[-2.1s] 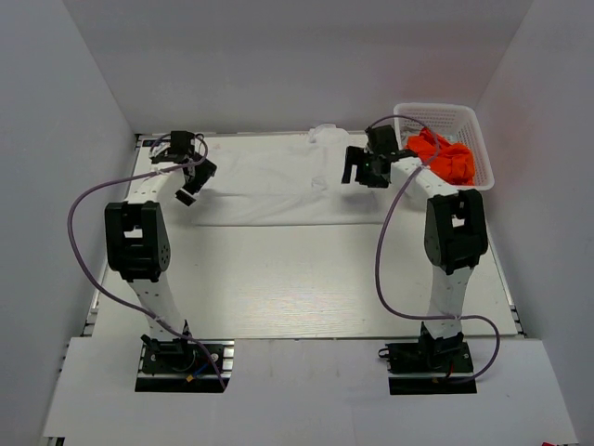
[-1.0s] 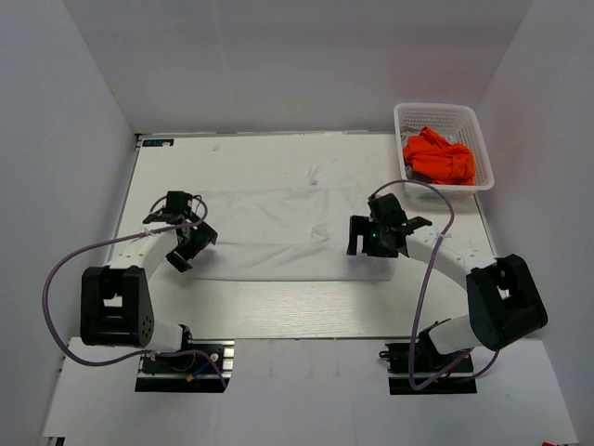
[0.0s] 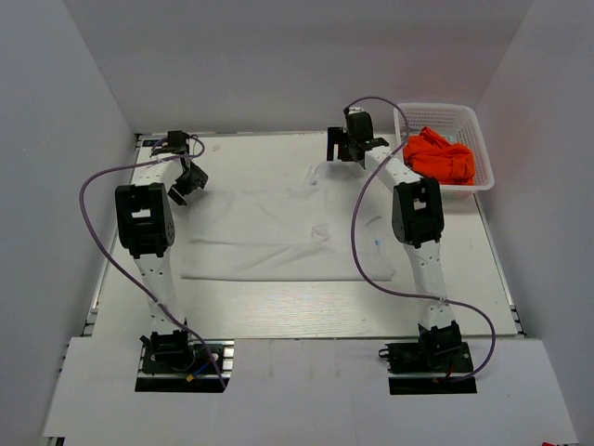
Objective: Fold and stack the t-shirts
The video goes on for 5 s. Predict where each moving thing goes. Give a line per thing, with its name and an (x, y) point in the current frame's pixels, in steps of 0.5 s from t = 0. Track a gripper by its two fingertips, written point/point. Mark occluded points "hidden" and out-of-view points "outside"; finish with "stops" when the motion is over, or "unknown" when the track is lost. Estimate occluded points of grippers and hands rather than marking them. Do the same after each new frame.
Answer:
white t-shirt: (290, 231) (290, 231) (290, 231) (290, 235) (290, 241) (290, 244) (290, 246) (290, 247) (291, 246) (293, 240) (296, 239)
robot's left gripper: (185, 204)/(201, 189) (194, 196)/(194, 196) (197, 200)/(197, 200) (192, 194)/(192, 194) (190, 210)/(190, 210) (183, 189)/(183, 189) (188, 221)/(188, 221) (165, 240)/(184, 216) (206, 242)/(226, 223) (228, 272)/(252, 257) (275, 297)/(304, 292)
robot's right gripper: (329, 155)/(352, 155) (329, 156)/(332, 155) (330, 165)/(330, 165) (337, 163)/(337, 163) (350, 191)/(350, 191) (356, 208)/(356, 208) (354, 228)/(354, 228) (344, 260)/(367, 253) (334, 249)/(357, 253) (323, 198)/(345, 200) (297, 182)/(316, 177)

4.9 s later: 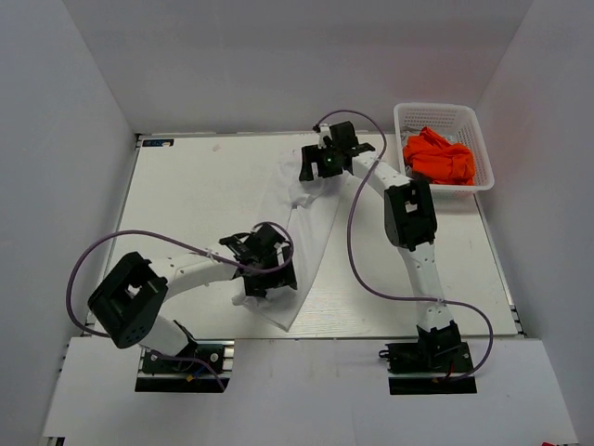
white t-shirt: (296, 237) (297, 245) (297, 245) (296, 237) (295, 216) (295, 216) (295, 216) (295, 216) (294, 200) (293, 188) (292, 184)
robot's left gripper: (268, 294)/(296, 288) (275, 291)/(306, 288) (237, 273)/(267, 263) (231, 250)/(259, 239) (249, 244)/(277, 238) (260, 301)/(286, 299) (277, 299)/(284, 299) (278, 294)/(278, 294) (279, 252)/(279, 252) (268, 197)/(268, 197) (265, 183)/(265, 183)
robot's right gripper: (300, 180)/(319, 176) (298, 184)/(319, 176) (304, 220)/(327, 214) (297, 221)/(320, 217) (298, 213)/(320, 209) (323, 278)/(344, 278) (329, 290)/(342, 292) (335, 290)/(335, 290) (326, 247)/(326, 247) (312, 191)/(312, 191) (310, 177)/(310, 177)

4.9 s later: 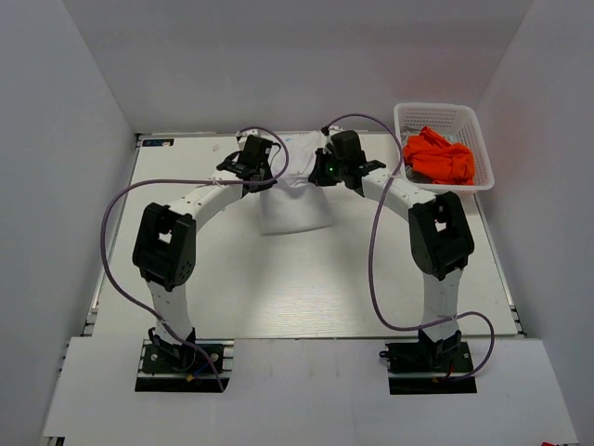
robot's left gripper: (266, 183)/(266, 183) (263, 185)/(263, 185) (247, 178)/(273, 170) (261, 184)/(286, 178) (260, 179)/(284, 173) (246, 151)/(269, 141) (222, 200)/(248, 188) (214, 223)/(240, 209) (215, 227)/(242, 215) (247, 223)/(271, 216) (257, 221)/(269, 218)
robot's right gripper: (310, 179)/(310, 179) (313, 179)/(313, 179) (304, 179)/(324, 180) (293, 181)/(311, 181) (287, 178)/(304, 179) (286, 165)/(303, 163) (283, 189)/(300, 184) (275, 185)/(292, 182) (275, 160)/(294, 160) (310, 179)/(332, 180) (312, 207)/(331, 210)

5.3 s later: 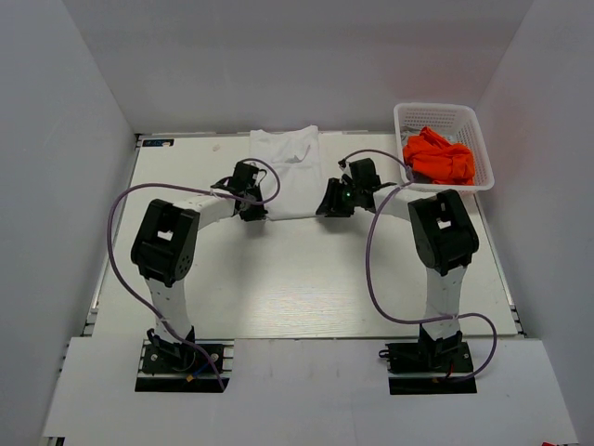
white t-shirt: (287, 174) (292, 184) (303, 210) (308, 233) (313, 226) (311, 215) (307, 207) (303, 202) (302, 201) (298, 201) (289, 199)
robot's left gripper: (263, 217)/(264, 217) (263, 219)/(263, 219) (272, 251)/(272, 251) (274, 253)/(274, 253) (279, 222)/(279, 222) (274, 202)/(274, 202) (269, 190)/(269, 190) (254, 172)/(277, 159) (281, 192)/(304, 183) (265, 189)/(289, 179) (254, 209)/(275, 200)
robot's right gripper: (317, 213)/(325, 214) (323, 216)/(323, 216) (340, 242)/(340, 242) (350, 239)/(350, 239) (355, 209)/(355, 209) (347, 185)/(347, 185) (335, 175)/(335, 175) (318, 164)/(337, 167) (311, 197)/(329, 200) (311, 202)/(329, 203) (324, 199)/(346, 199)

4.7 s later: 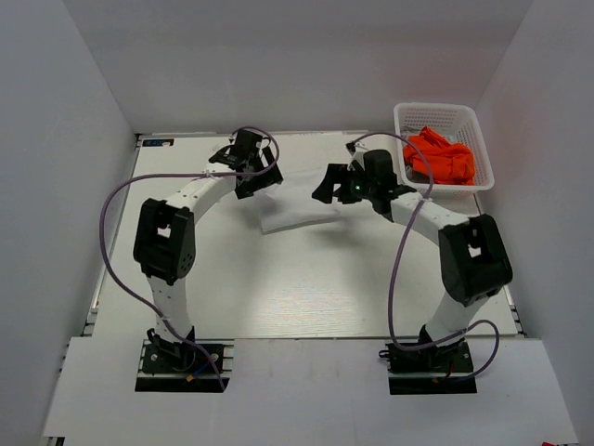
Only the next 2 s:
white t-shirt: (298, 201) (283, 198) (257, 193) (197, 174) (181, 168)
robot's left gripper: (254, 193)/(279, 182) (259, 208)/(267, 205) (222, 177)/(222, 177) (152, 155)/(152, 155) (127, 152)/(153, 149)
robot's right gripper: (313, 195)/(333, 194) (331, 194)/(354, 195) (346, 188)/(371, 190) (350, 185)/(377, 186) (351, 182)/(378, 183)

